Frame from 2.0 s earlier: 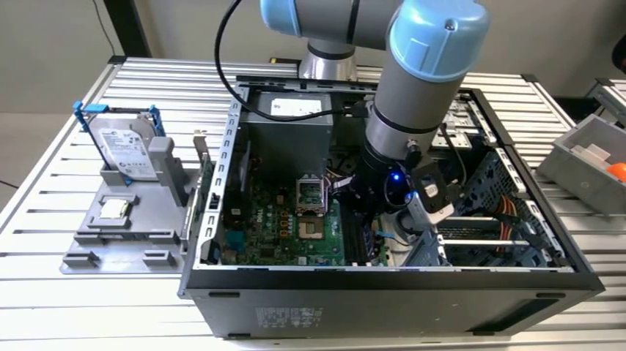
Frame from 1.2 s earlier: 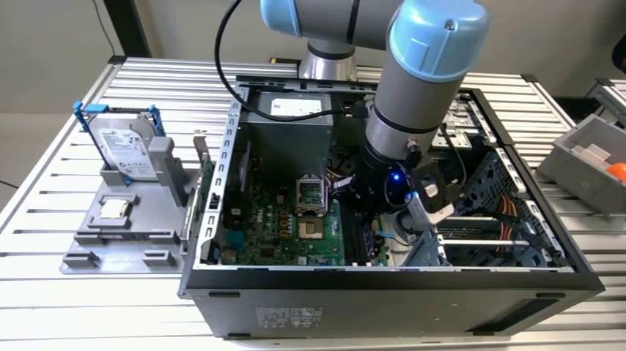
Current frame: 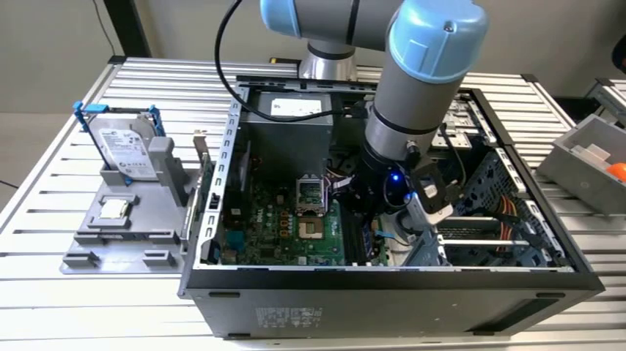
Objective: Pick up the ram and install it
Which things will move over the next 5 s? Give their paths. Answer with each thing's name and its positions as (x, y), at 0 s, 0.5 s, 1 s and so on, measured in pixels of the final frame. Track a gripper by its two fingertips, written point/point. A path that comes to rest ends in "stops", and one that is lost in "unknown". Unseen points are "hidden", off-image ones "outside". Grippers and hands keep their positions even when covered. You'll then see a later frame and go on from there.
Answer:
gripper: (364, 222)/(364, 222) (364, 223)/(364, 223) (364, 223)/(364, 223) (363, 223)/(363, 223) (391, 220)/(339, 218) (393, 216)/(339, 215) (397, 208)/(342, 206) (387, 208)/(351, 207) (368, 211)/(368, 211) stops

